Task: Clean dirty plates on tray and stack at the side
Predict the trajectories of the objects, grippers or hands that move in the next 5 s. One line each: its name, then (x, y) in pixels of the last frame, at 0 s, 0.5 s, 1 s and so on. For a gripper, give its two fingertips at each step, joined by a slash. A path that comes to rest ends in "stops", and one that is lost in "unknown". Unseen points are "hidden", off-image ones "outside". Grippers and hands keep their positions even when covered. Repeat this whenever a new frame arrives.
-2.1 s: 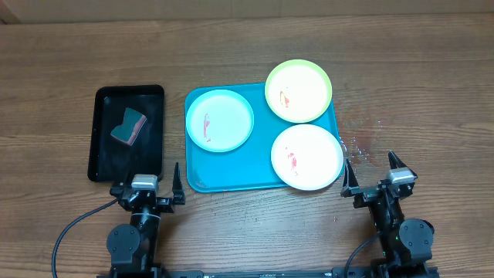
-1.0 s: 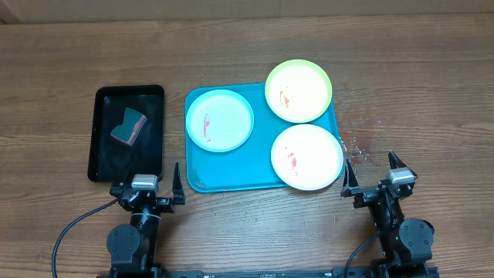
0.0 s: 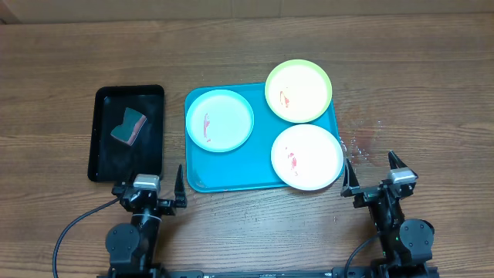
robot's left gripper: (137, 164)/(179, 167) (126, 170)/(173, 174) (120, 145)/(168, 149) (122, 130)/(169, 134) (120, 120)/(167, 119) (114, 103)/(161, 100) (118, 109)/(157, 102) (108, 108)/(148, 100) (112, 115)/(148, 110) (122, 120)/(144, 122) (119, 122)/(136, 124)
robot's right gripper: (348, 159)/(389, 153) (347, 159)/(387, 152) (350, 150)/(392, 141) (341, 120)/(381, 114) (318, 94)/(346, 94) (265, 93)/(286, 93) (249, 117)/(260, 117) (253, 118)/(257, 118) stops

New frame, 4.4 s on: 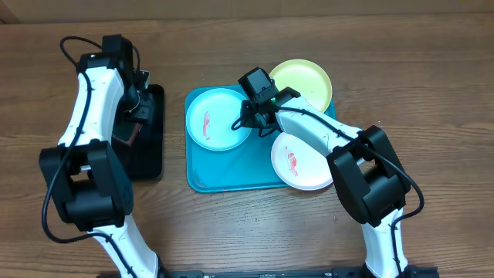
green and pink sponge: (129, 126) (129, 128) (130, 130) (147, 126) (175, 116) (203, 107) (205, 120) (207, 129) (227, 125) (211, 126) (230, 123)
robot's left gripper: (124, 120)/(146, 123) (117, 119)/(134, 121) (130, 130)/(137, 131) (137, 131)/(137, 131) (138, 109)/(138, 109) (206, 95)/(206, 95) (207, 115)/(208, 115) (210, 126)/(210, 126) (238, 121)/(238, 121) (202, 119)/(202, 119) (243, 122)/(243, 122)

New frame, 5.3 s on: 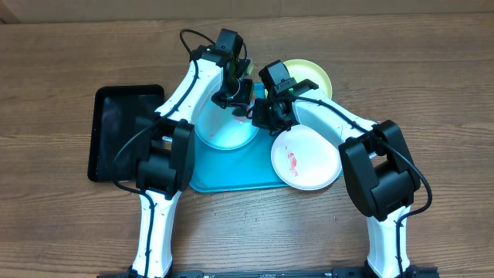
light blue plate: (226, 119) (225, 122) (225, 121) (226, 121) (226, 121) (230, 124) (239, 117) (241, 97) (245, 98) (288, 91) (363, 93)
green and pink sponge: (242, 113) (208, 127) (232, 124) (221, 114) (210, 103) (195, 89) (170, 86) (167, 86) (169, 86) (174, 87) (181, 87)
robot's left gripper: (243, 104)/(243, 104) (214, 121)/(214, 122) (230, 116)/(230, 116) (212, 129)/(212, 129) (233, 109)/(233, 109) (193, 78)/(193, 78) (165, 76)/(165, 76) (168, 77)/(168, 77) (168, 77)/(168, 77) (175, 77)/(175, 77) (184, 77)/(184, 77)
robot's right gripper: (260, 124)/(260, 124) (260, 125)/(260, 125) (260, 125)/(260, 125) (260, 125)/(260, 125) (260, 125)/(260, 125) (264, 128)/(264, 128) (274, 115)/(274, 115) (272, 107)/(272, 107) (275, 103)/(275, 103) (303, 104)/(303, 104) (416, 109)/(416, 109)

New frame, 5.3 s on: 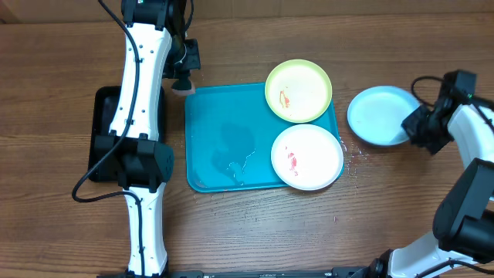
white plate: (307, 157) (307, 157) (307, 157) (304, 156) (283, 150) (249, 140) (237, 131) (235, 124) (236, 126) (237, 127) (239, 123)
green and pink sponge: (183, 87) (183, 87) (183, 87) (183, 87) (186, 88) (191, 91) (214, 104) (216, 110) (219, 129) (232, 134) (237, 130)
robot's left gripper: (185, 77)/(185, 77) (185, 77)/(185, 77) (185, 77)/(185, 77) (184, 77)/(185, 77) (184, 77)/(185, 77) (189, 79)/(189, 79) (218, 96)/(218, 96) (219, 101)/(219, 101) (223, 123)/(223, 123) (249, 135)/(249, 135) (215, 132)/(216, 132)
robot's right gripper: (410, 137)/(410, 137) (393, 141)/(404, 151) (337, 149)/(351, 154) (339, 163)/(339, 163) (302, 152)/(302, 152) (276, 149)/(276, 149) (268, 140)/(271, 141) (270, 131)/(270, 132) stops

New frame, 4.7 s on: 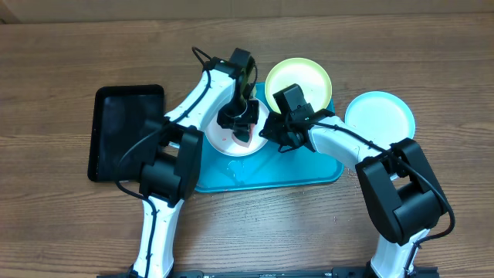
white plate: (237, 125) (241, 121) (242, 120) (231, 134) (238, 124) (233, 127) (234, 127) (236, 129) (243, 135) (252, 135) (260, 114)
green and pink sponge: (243, 134) (231, 126) (241, 114) (211, 141) (238, 128) (211, 134) (232, 128) (230, 119) (199, 101) stops
robot's left gripper: (245, 130)/(245, 130) (219, 132)/(219, 132) (243, 107)/(243, 107) (216, 135)/(217, 135) (243, 124)/(243, 124) (210, 127)/(210, 127) (253, 123)/(253, 124) (210, 121)/(210, 121) (200, 87)/(200, 87) stops
robot's right gripper: (270, 133)/(270, 133) (269, 134)/(269, 134) (273, 131)/(273, 131) (266, 136)/(266, 136) (270, 134)/(270, 134) (267, 135)/(267, 135) (268, 135)/(268, 135) (267, 135)/(267, 135) (277, 141)/(277, 141) (291, 134)/(291, 134) (297, 122)/(297, 122)

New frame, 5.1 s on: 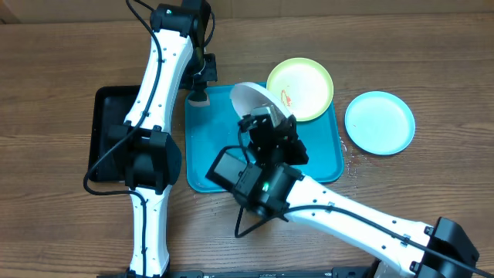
white plate: (262, 109) (263, 103) (268, 124) (322, 104) (379, 99) (381, 113) (380, 120) stops
yellow-green plate: (299, 89) (299, 89) (299, 89) (299, 89) (299, 89) (299, 89) (299, 89) (299, 89) (299, 94) (273, 128) (267, 130)
robot's right gripper: (297, 119)/(297, 119) (298, 116)/(298, 116) (308, 131)/(308, 131) (356, 119)/(356, 119) (409, 122)/(409, 122) (408, 140)/(408, 140) (392, 123)/(407, 136) (332, 94)/(345, 103) (319, 114)/(325, 119) (298, 149)/(302, 150) (289, 124)/(308, 123)

